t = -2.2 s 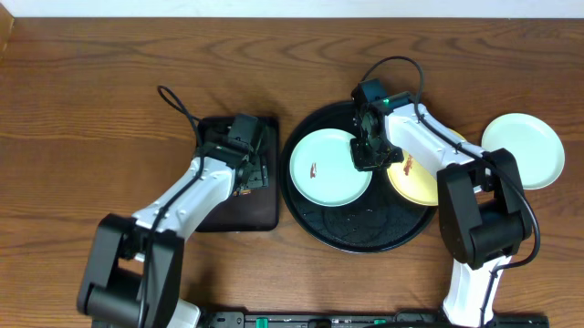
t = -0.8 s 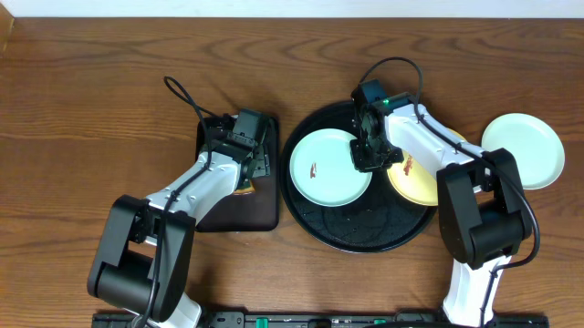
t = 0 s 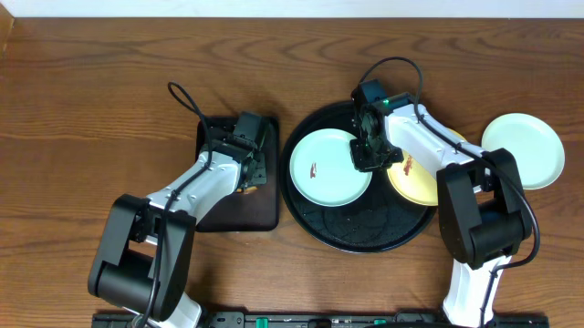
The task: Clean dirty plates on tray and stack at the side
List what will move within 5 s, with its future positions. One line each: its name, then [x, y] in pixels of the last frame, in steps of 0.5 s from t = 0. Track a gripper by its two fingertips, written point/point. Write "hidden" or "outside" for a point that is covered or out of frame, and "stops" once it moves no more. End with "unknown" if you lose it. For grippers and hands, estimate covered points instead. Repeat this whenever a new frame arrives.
green and yellow sponge: [244, 176] [242, 172] [233, 165] [228, 157] [247, 152] [290, 153] [307, 163] [308, 164] [308, 166] [313, 166] [329, 174]
robot's left gripper: [240, 173]/[245, 173] [233, 164]/[235, 164] [227, 159]/[229, 159] [226, 146]/[228, 146] [241, 144]/[243, 144] [290, 147]/[292, 147] [305, 155]/[307, 156] [306, 161]/[308, 161] [307, 164]/[309, 164] [313, 163]/[315, 163] [335, 179]/[337, 179]

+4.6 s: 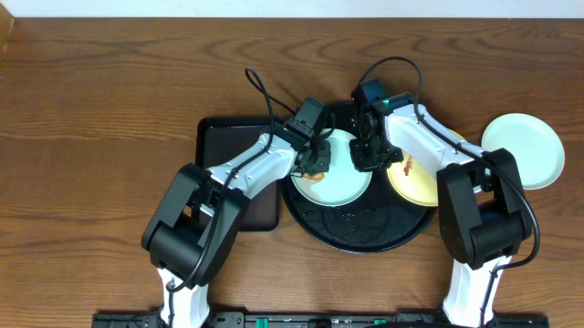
green and yellow sponge: [314, 166] [333, 176] [303, 140] [270, 159] [249, 161] [233, 158] stops
light green plate: [330, 168] [330, 168] [330, 168] [329, 169] [332, 156] [335, 152] [346, 145] [338, 133] [339, 130] [385, 111] [447, 99]
robot's left gripper: [316, 164]/[318, 164] [334, 179]/[335, 179] [299, 144]/[301, 143] [268, 160]/[271, 160] [244, 159]/[247, 159] [231, 159]/[234, 159] stops
robot's right gripper: [366, 167]/[371, 166] [366, 167]/[371, 166] [366, 167]/[371, 166] [368, 162]/[368, 162] [370, 143]/[370, 143] [375, 139]/[375, 139] [386, 130]/[386, 130] [376, 122]/[376, 122] [358, 119]/[358, 119] [396, 116]/[396, 116] [524, 112]/[524, 112]

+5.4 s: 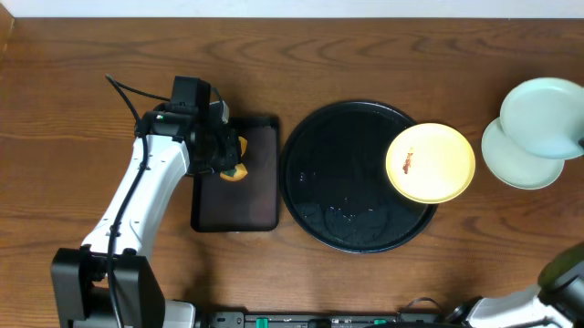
green and yellow sponge: [234, 159] [234, 159] [234, 159] [234, 159] [234, 159] [234, 159] [234, 159] [234, 159] [234, 159] [255, 157] [290, 154]
light green plate: [544, 118] [522, 149] stops
yellow plate: [430, 163] [430, 163] [430, 163] [430, 163] [428, 163] [422, 162] [422, 162] [411, 161] [377, 163] [359, 164] [359, 164]
robot's left gripper: [232, 160]/[234, 160] [232, 160]/[234, 160] [232, 160]/[234, 160] [232, 161]/[234, 161] [232, 161]/[234, 161] [232, 161]/[234, 161] [232, 161]/[234, 161] [232, 161]/[234, 161] [232, 161]/[234, 161] [232, 161]/[233, 161] [266, 142]/[268, 142]
robot's right gripper: outside [550, 158]/[561, 171] [512, 139]/[529, 147] [479, 151]/[492, 155] [470, 166]/[471, 166] [440, 163]/[442, 164] [456, 148]/[471, 152] [458, 169]/[458, 169] [413, 170]/[413, 170] [390, 154]/[408, 156] [393, 154]/[406, 154]

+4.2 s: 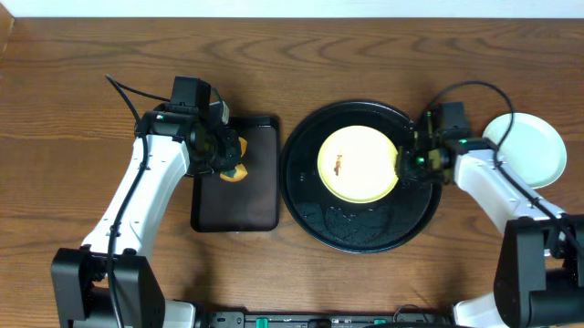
green and yellow sponge: [234, 159] [269, 156] [304, 153] [327, 151] [331, 152] [334, 157] [337, 163] [339, 166] [347, 170] [360, 176] [318, 78]
robot's left gripper: [232, 161]/[234, 161] [242, 162]/[244, 162] [295, 142]/[297, 143] [328, 145]/[330, 146] [330, 149]/[331, 150] [335, 162]/[339, 165] [333, 161]/[339, 164] [333, 165]/[334, 165] [343, 170]/[345, 171] [359, 175]/[361, 175] [314, 86]/[315, 85]
robot's right gripper: [393, 165]/[402, 167] [391, 152]/[408, 153] [395, 159]/[405, 159] [398, 168]/[399, 168] stops

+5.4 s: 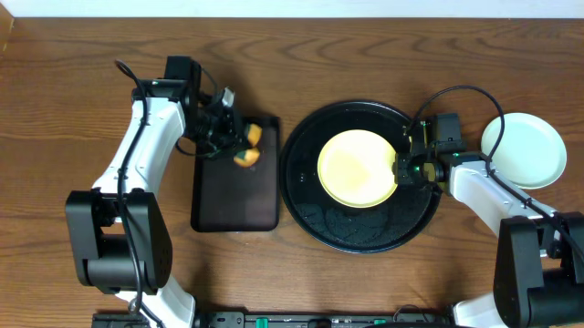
green and yellow sponge: [249, 146] [238, 167] [238, 174] stops
yellow plate: [358, 169] [358, 169] [358, 169] [363, 159] [376, 140] [382, 130] [357, 140] [366, 154] [416, 133] [471, 121] [533, 142]
robot's left gripper: [247, 149]/[248, 148] [236, 168]/[240, 168] [223, 176]/[253, 171] stops
robot's right gripper: [394, 168]/[403, 168] [393, 168]/[403, 168] [394, 168]/[403, 168] [398, 166]/[398, 166] [420, 128]/[420, 128] [426, 119]/[426, 119] [385, 135]/[385, 135] [380, 142]/[380, 142] [399, 134]/[399, 134] [537, 137]/[537, 137] [565, 171]/[565, 171]

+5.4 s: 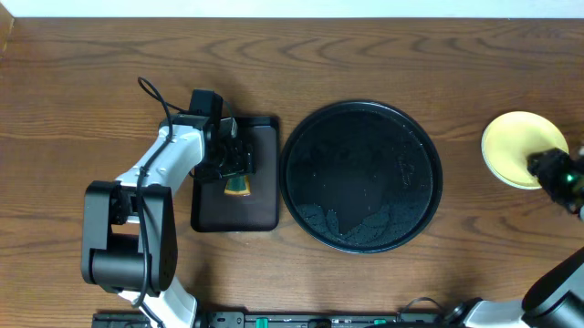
robot's left gripper: [223, 176]/[253, 171] [223, 176]/[253, 171] [223, 176]/[253, 171] [223, 175]/[253, 171] [222, 175]/[253, 171] [222, 175]/[253, 171] [222, 175]/[253, 171] [222, 175]/[253, 171] [222, 175]/[253, 171] [197, 131]/[234, 127] [141, 162]/[186, 157]
robot's right gripper: [529, 154]/[543, 171] [412, 128]/[452, 126] [380, 137]/[419, 128] [386, 122]/[429, 106] [437, 154]/[504, 137] [424, 182]/[481, 171] [414, 193]/[465, 180] stops

